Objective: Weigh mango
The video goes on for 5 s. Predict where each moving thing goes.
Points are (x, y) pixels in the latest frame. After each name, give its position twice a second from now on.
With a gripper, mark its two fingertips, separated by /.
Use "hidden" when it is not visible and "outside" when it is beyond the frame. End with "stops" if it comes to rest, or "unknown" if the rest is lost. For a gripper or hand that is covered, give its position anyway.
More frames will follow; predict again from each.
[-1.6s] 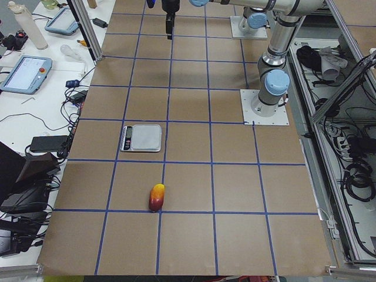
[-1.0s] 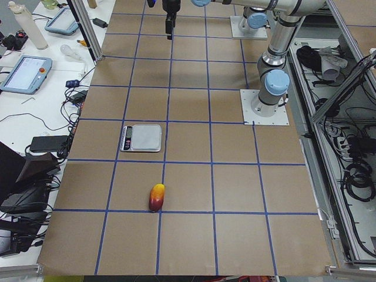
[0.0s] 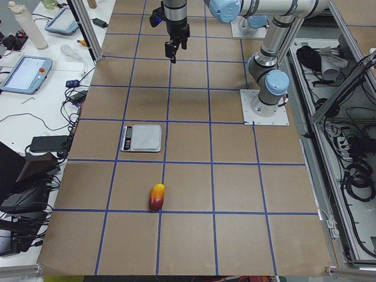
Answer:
red and yellow mango: (156, 197) (156, 197) (156, 197) (156, 197) (156, 197) (156, 197) (156, 197) (156, 197) (156, 197) (156, 194) (154, 188)
robot's left gripper: (174, 63)/(184, 50) (178, 101)/(192, 87) (165, 138)/(184, 128) (145, 168)/(167, 162) (140, 185)/(161, 181) (141, 193)/(161, 191) (146, 196)/(165, 195) (149, 199)/(167, 198) (150, 200)/(168, 199) (151, 200)/(167, 199) (152, 200)/(164, 199)

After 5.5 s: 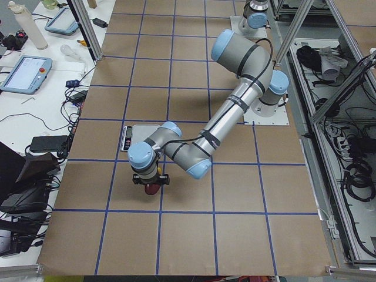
red and yellow mango: (153, 181) (147, 160) (142, 140) (141, 134) stops
robot's left gripper: (148, 184)/(161, 184) (140, 156)/(152, 157) (137, 142)/(148, 142) (138, 136)/(149, 137) (138, 138)/(149, 138) (133, 136)/(150, 137) (139, 122)/(157, 122) (155, 98)/(175, 96) (168, 84)/(186, 77) (169, 66)/(183, 56) (173, 50)/(183, 40)

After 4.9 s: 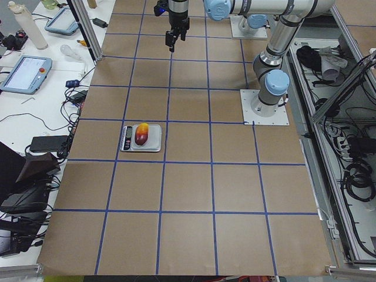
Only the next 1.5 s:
robot's left gripper: (173, 52)/(183, 41) (178, 43)/(183, 32) (178, 41)/(179, 29) (173, 40)/(174, 28)

